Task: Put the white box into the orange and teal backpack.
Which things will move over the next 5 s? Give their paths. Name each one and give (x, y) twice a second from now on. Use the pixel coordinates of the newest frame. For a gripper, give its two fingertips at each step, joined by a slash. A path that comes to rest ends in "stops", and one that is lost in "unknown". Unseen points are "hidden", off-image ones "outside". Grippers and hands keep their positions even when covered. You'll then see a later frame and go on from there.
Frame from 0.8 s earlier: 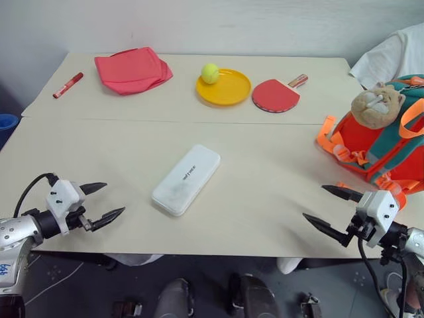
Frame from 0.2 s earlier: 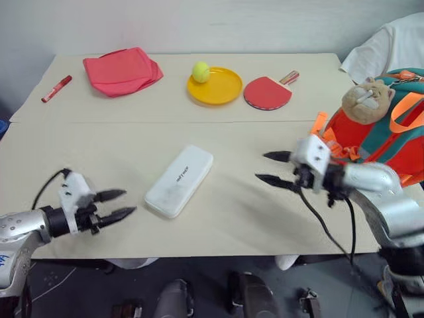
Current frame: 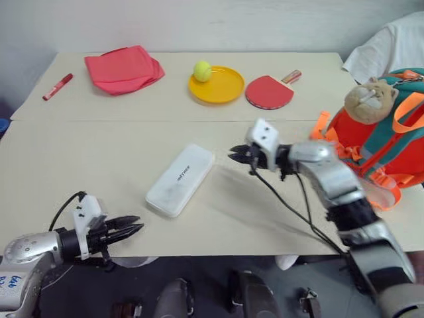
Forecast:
white box: (180, 180) (179, 178) (193, 188) (207, 199) (216, 203) (221, 204) (223, 204) (225, 204) (223, 201) (220, 188) (214, 175)
orange and teal backpack: (383, 130) (380, 127) (381, 128) (382, 129) (386, 133) (390, 138) (390, 139) (389, 140) (388, 139) stops
plush hamster zipper charm: (370, 101) (365, 99) (367, 100) (368, 100) (374, 103) (383, 107) (380, 108) (378, 109) (377, 108) (376, 108) (374, 107)
left gripper: (144, 225)/(140, 217) (152, 205)/(150, 203) (160, 202)/(158, 200) (167, 199)/(166, 197) (167, 200)/(166, 199) (164, 203)/(161, 204) (182, 198)/(174, 202) (199, 193)/(191, 199) (207, 193)/(200, 199) (205, 187)/(199, 193) (194, 181)/(188, 187)
right gripper: (228, 156)/(229, 150) (205, 144)/(207, 142) (227, 172)/(228, 169) (248, 199)/(249, 197) (269, 215)/(269, 213) (290, 224)/(290, 222) (280, 216)/(281, 214) (270, 208)/(270, 206) (265, 211)/(266, 208) (295, 218)/(309, 211) (356, 206)/(392, 196)

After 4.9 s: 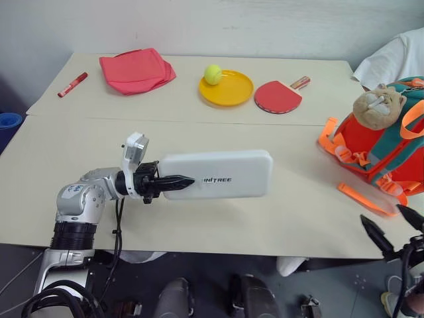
white box: (215, 175) (208, 177) (200, 179) (193, 154) (194, 132) (231, 137) (270, 151) hidden hidden hidden hidden
orange and teal backpack: (388, 138) (383, 132) (378, 126) (345, 138) (312, 154) (299, 162) (300, 163) (296, 162) (294, 160) stops
plush hamster zipper charm: (378, 108) (358, 101) (339, 93) (302, 120) (271, 151) (261, 167) (260, 173) (246, 167) (224, 152) (203, 136) (192, 151)
left gripper: (195, 180)/(189, 187) (188, 182)/(183, 188) (180, 184)/(176, 189) (175, 162)/(171, 169) (174, 143)/(171, 150) (210, 147)/(209, 146) (248, 164)/(254, 140) (242, 165)/(250, 130) (220, 153)/(224, 128) (199, 141)/(199, 127) (186, 158)/(186, 147)
right gripper: (360, 215)/(397, 204) (340, 172)/(372, 165) (319, 130)/(348, 126) (296, 154)/(314, 150) (282, 187)/(289, 183) (277, 201)/(280, 197) (273, 201)/(275, 197) (266, 198)/(269, 194) (265, 195)/(268, 191) (265, 193)/(267, 189) (268, 189)/(271, 185)

